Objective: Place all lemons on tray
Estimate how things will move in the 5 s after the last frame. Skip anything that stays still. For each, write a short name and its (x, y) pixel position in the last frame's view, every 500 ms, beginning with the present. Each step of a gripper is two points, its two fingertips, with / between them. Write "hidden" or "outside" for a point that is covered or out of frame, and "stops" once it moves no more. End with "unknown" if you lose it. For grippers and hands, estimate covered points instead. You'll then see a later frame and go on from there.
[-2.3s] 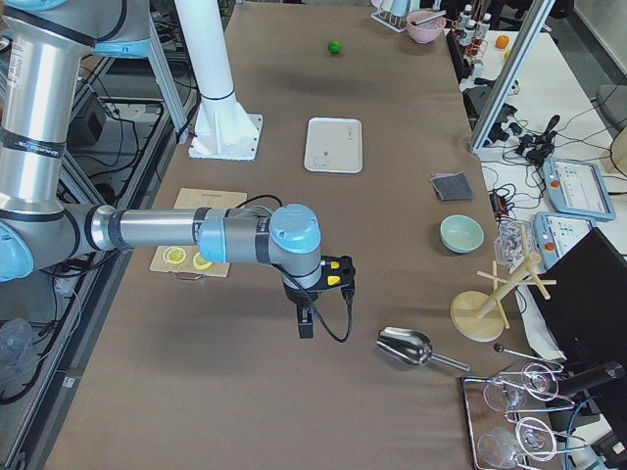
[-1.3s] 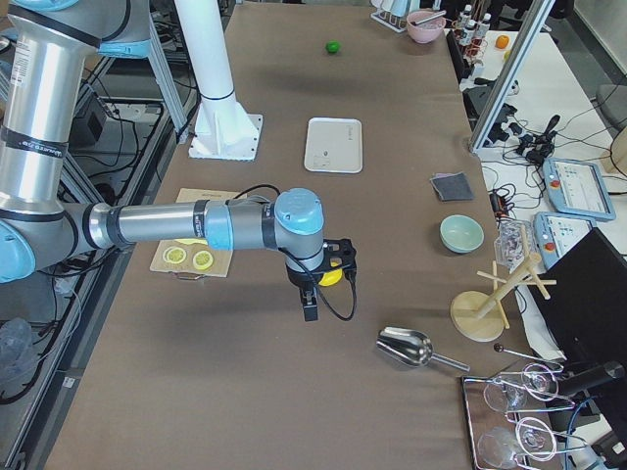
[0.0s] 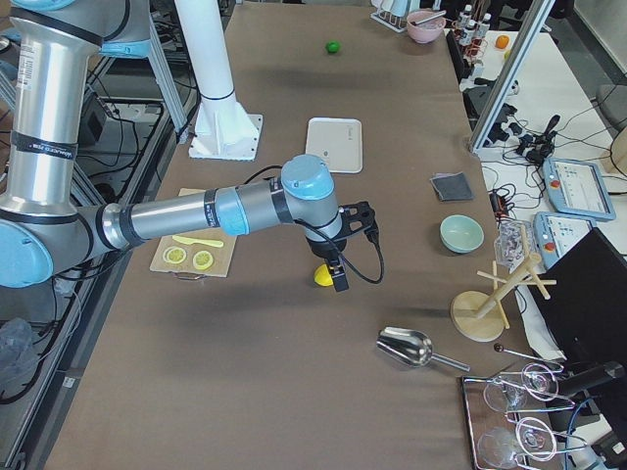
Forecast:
green lime: (333, 47) (333, 47) (333, 47) (333, 47) (333, 47) (344, 61) (355, 74) (358, 89) (353, 105) (348, 121) (346, 127)
robot's left gripper: outside/(345, 1) (346, 17)/(341, 23) (338, 38)/(333, 44) (332, 51)/(329, 57) (329, 56)/(326, 60) (338, 61)/(336, 63) (355, 76)/(354, 77) (354, 109)/(355, 110) (345, 127)/(345, 129) (345, 117)/(344, 119) (360, 81)/(357, 85)

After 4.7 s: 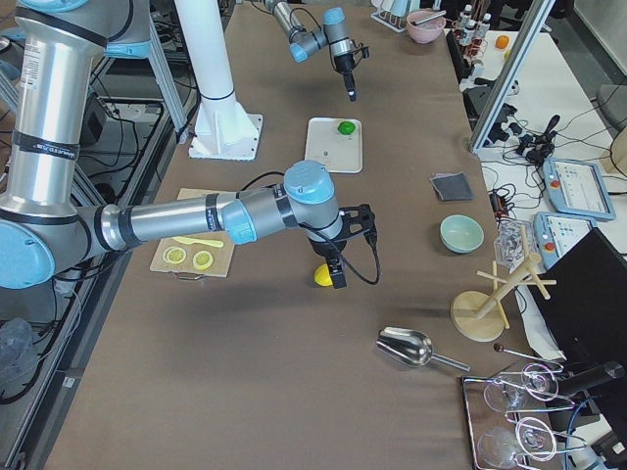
yellow lemon: (328, 274) (328, 274) (328, 274) (328, 274) (328, 275) (330, 267) (341, 224) (352, 181) (350, 165) (347, 155) (349, 155)
robot's left gripper: (350, 107)/(349, 109) (363, 68)/(359, 72) (364, 55)/(360, 60) stops
robot's right gripper: (336, 253)/(342, 284) (333, 243)/(339, 271) (331, 245)/(341, 270) (324, 263)/(335, 286) (319, 270)/(330, 293) (321, 270)/(330, 288) (341, 234)/(347, 249) (348, 179)/(350, 193) (348, 147)/(348, 161) (356, 135)/(356, 154) (373, 146)/(376, 166)

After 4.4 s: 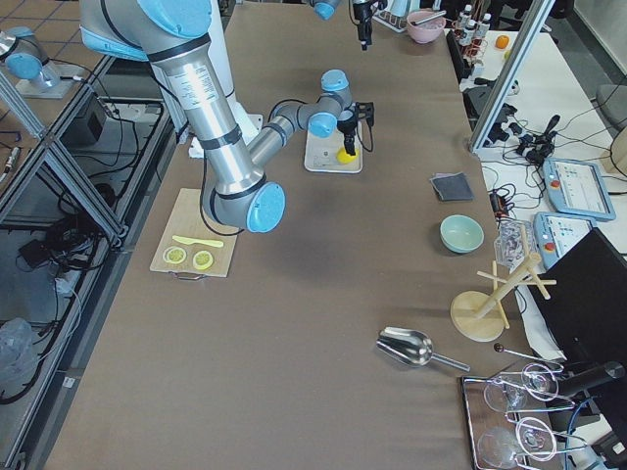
robot's left gripper: (364, 56)/(360, 60) (364, 56)/(360, 61) (370, 43)/(365, 48) (375, 12)/(368, 19) (362, 3)/(357, 11) (349, 2)/(345, 9) outside/(342, 7) outside/(341, 4) stops
robot's right gripper: (354, 137)/(353, 156) (369, 139)/(371, 159) (385, 183)/(394, 204) (359, 246)/(370, 274) (321, 294)/(326, 327) (313, 312)/(315, 345) (309, 292)/(308, 325) (296, 301)/(294, 335) (295, 301)/(293, 335) (297, 299)/(295, 333) (298, 297)/(297, 331)

